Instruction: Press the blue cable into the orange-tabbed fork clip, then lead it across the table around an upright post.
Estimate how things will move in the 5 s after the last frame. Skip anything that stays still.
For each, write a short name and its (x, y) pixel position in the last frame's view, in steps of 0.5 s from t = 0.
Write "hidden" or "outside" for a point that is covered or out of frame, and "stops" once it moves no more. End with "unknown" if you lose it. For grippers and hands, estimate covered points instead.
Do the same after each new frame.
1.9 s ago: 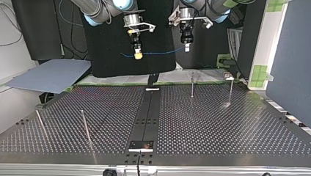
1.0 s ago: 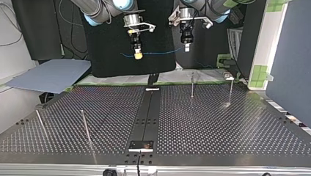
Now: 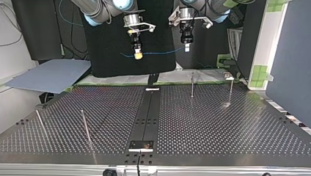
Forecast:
blue cable: (155, 53) (155, 53) (155, 53) (155, 53) (155, 53) (155, 53) (155, 53) (157, 52) (160, 50) (162, 53) (165, 61)
robot's left gripper: (187, 51) (187, 51) (187, 51) (187, 51) (187, 51) (187, 51) (187, 51) (187, 51) (190, 51) (189, 51) (188, 61)
robot's right gripper: (139, 56) (139, 56) (139, 56) (139, 56) (139, 56) (139, 56) (139, 56) (139, 56) (139, 54) (136, 55) (137, 73)

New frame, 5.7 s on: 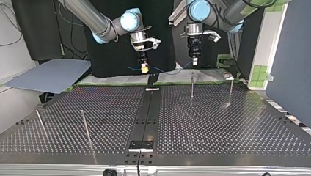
blue cable: (168, 73) (171, 70) (172, 69) (172, 71) (173, 73) (175, 72) (176, 72) (176, 73) (175, 76) (175, 79) (174, 80)
robot's left gripper: (195, 64) (198, 63) (200, 63) (198, 67) (198, 71) (200, 72) (201, 73) (202, 76) (202, 80) (203, 82) (205, 82)
robot's right gripper: (146, 69) (150, 68) (152, 70) (151, 74) (153, 73) (155, 74) (156, 73) (155, 73) (154, 76) (150, 80) (148, 81)

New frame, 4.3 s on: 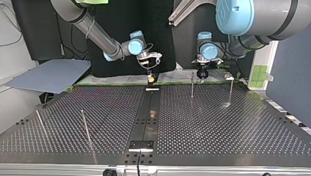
robot's left gripper: (203, 82) (204, 83) (205, 81) (202, 77) (200, 69) (201, 65) (196, 66) (193, 66) (194, 66) (197, 65) (198, 65)

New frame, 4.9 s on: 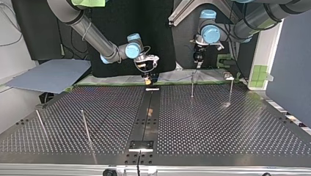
blue cable: (175, 80) (173, 80) (171, 79) (170, 79) (170, 80) (170, 80) (169, 80) (169, 80) (168, 80) stops
robot's left gripper: (198, 65) (197, 66) (190, 71) (179, 72) (179, 74) (180, 79) (180, 81) (180, 79) (181, 81) stops

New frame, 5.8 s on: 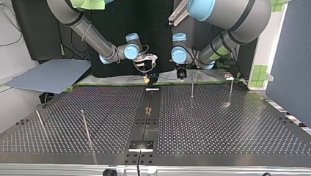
blue cable: (165, 79) (164, 80) (161, 82) (157, 89) (153, 98) (149, 107) (141, 114) (133, 119) (123, 124) (112, 127) (102, 130)
robot's left gripper: (182, 82) (182, 81) (178, 84) (174, 88) (174, 99) (172, 108) (169, 115) (164, 124) (154, 131) (148, 137) (137, 140)
robot's right gripper: (147, 79) (147, 78) (144, 83) (142, 91) (139, 100) (132, 111) (120, 121) (109, 124) (100, 125) (86, 127) (74, 128)

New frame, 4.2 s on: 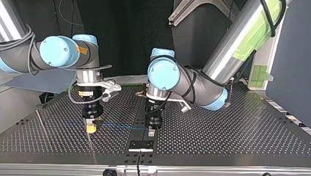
blue cable: (119, 125) (108, 129) (99, 131) (90, 132) (82, 133) (74, 132) (75, 128) (83, 124) (87, 123) (89, 123) (90, 122)
robot's left gripper: (152, 135) (143, 135) (135, 141) (127, 136) (117, 139) (112, 134) (112, 131) (115, 122) (115, 121) (117, 121) (122, 118)
robot's right gripper: (94, 126) (81, 128) (70, 129) (61, 129) (53, 130) (46, 130) (44, 129) (61, 116) (74, 105) (80, 98) (83, 92)

